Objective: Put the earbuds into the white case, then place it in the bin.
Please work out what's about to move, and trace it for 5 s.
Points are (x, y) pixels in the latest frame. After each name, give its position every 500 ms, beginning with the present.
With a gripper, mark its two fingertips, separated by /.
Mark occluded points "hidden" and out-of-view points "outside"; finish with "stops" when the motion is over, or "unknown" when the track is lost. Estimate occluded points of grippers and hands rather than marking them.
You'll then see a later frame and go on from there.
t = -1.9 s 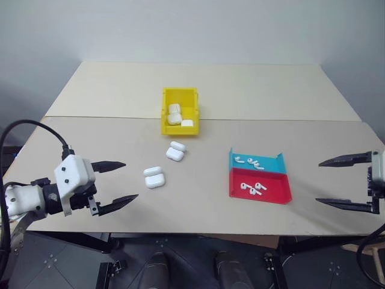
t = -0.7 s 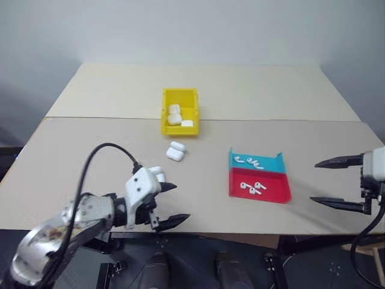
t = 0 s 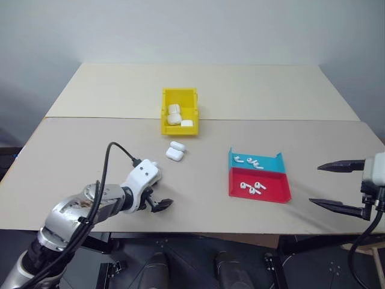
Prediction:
white earbud case: (152, 172) (151, 170) (151, 170) (151, 170) (151, 170) (153, 169) (155, 168) (156, 168) (156, 167) (156, 167) (171, 167)
white earbud: (252, 161) (253, 161) (253, 161) (253, 161) (254, 161) (256, 162) (258, 163) stops
left gripper: (158, 179)/(173, 200) (140, 169)/(156, 185) (137, 164)/(161, 173) (135, 159)/(165, 160) (133, 158)/(167, 154) (137, 162)/(167, 159) (141, 166)/(168, 164) (145, 169)/(170, 168) (145, 169)/(168, 169) (145, 169)/(167, 170) (163, 165)/(181, 175)
right gripper: (317, 168)/(309, 199) (313, 165)/(304, 195) (313, 169)/(304, 199) (312, 172)/(304, 202) (312, 176)/(304, 205) (313, 178)/(305, 207) (314, 180)/(305, 208) (315, 181)/(305, 210) (315, 182)/(305, 210) (315, 182)/(304, 210) (301, 182)/(294, 207)

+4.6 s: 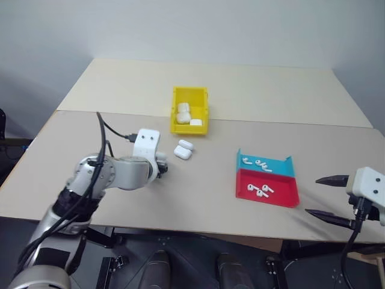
white earbud case: (157, 162) (175, 168) (193, 173) (195, 179) (192, 184) (192, 185) (193, 185) (193, 185) (194, 185) (195, 182) (201, 165)
white earbud: (262, 194) (261, 193) (260, 193) (260, 193) (260, 192) (259, 192) (259, 192) (259, 192) (259, 192) (258, 188) (261, 160)
left gripper: (146, 165)/(167, 167) (167, 164)/(185, 177) (187, 164)/(204, 187) (190, 167)/(206, 195) (188, 171)/(202, 200) (189, 173)/(202, 201) (189, 173)/(203, 200) (190, 174)/(203, 200) (190, 174)/(203, 200) (191, 171)/(205, 197) (196, 157)/(213, 183)
right gripper: (315, 181)/(305, 210) (298, 182)/(291, 207) (281, 184)/(277, 204) (264, 183)/(263, 199) (258, 184)/(257, 198) (258, 186)/(257, 198) (258, 187)/(257, 197) (258, 188)/(257, 197) (257, 190)/(256, 195) (256, 186)/(255, 192) (259, 157)/(257, 165)

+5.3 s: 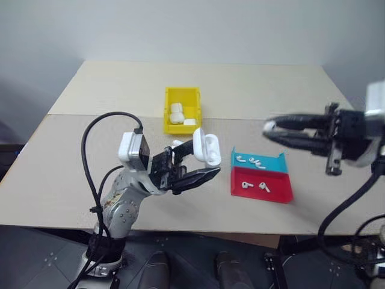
white earbud case: (207, 148) (203, 149) (203, 150) (204, 152) (198, 156) (187, 168) (183, 176) stops
white earbud: (269, 126) (237, 126) (215, 131) (211, 138) (202, 147) (190, 161) (185, 169) stops
left gripper: (202, 143)/(221, 169) (198, 143)/(216, 171) (197, 144)/(216, 173) (199, 146)/(217, 174) (193, 150)/(209, 176) (183, 160)/(197, 185) (179, 166)/(192, 192) stops
right gripper: (265, 122)/(263, 133) (231, 119)/(229, 134) (210, 123)/(209, 140) (206, 126)/(205, 145) (226, 123)/(225, 148) (248, 123)/(248, 143) (251, 136)/(251, 150) (247, 151)/(248, 163) (245, 154)/(247, 164) stops

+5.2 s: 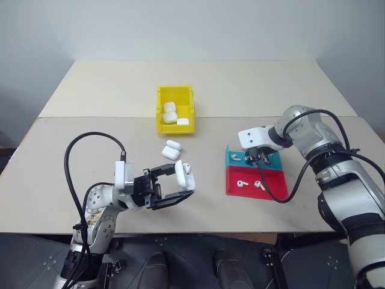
white earbud case: (185, 176) (191, 167) (208, 143) (211, 140) (212, 141) (212, 140) (212, 140) (224, 145) (234, 147) (225, 143) hidden
white earbud: (187, 168) (193, 160) (211, 136) (214, 132) (215, 133) (215, 132) (215, 132) (226, 139) hidden hidden hidden
white earbud: (250, 159) (243, 132) (255, 102) (237, 128) (225, 134) (220, 138) (219, 146) (229, 152) (239, 155) hidden hidden
left gripper: (181, 166)/(194, 191) (186, 157)/(201, 184) (203, 138)/(220, 163) (205, 135)/(223, 160) (207, 135)/(224, 161) (208, 135)/(226, 161) (208, 135)/(225, 160) (220, 140)/(233, 163) (229, 141)/(242, 163) (220, 135)/(232, 158) (205, 123)/(222, 138)
right gripper: (246, 157)/(247, 162) (241, 129)/(240, 136) (255, 93)/(253, 101) (237, 120)/(236, 128) (227, 127)/(224, 134) (221, 131)/(218, 139) (219, 136)/(218, 149) (240, 108)/(238, 116) (205, 135)/(205, 140) (214, 140)/(214, 143) (227, 132)/(226, 135)

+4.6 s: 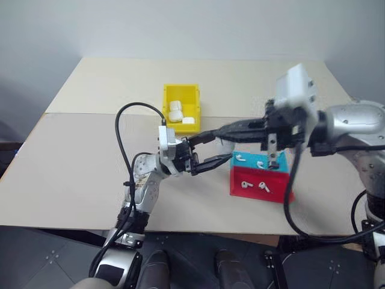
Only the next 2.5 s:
white earbud case: (225, 141) hidden hidden (191, 109) (188, 110) (186, 110)
left gripper: (220, 132)/(232, 155) (201, 121)/(219, 134) (183, 109)/(207, 112) (162, 102)/(191, 100) (128, 128)/(152, 139) (105, 142)/(126, 162)
right gripper: (214, 131)/(213, 134) (230, 132)/(229, 135) (247, 133)/(246, 135) (264, 136)/(263, 139) (303, 150)/(302, 153) (326, 161)/(325, 163)

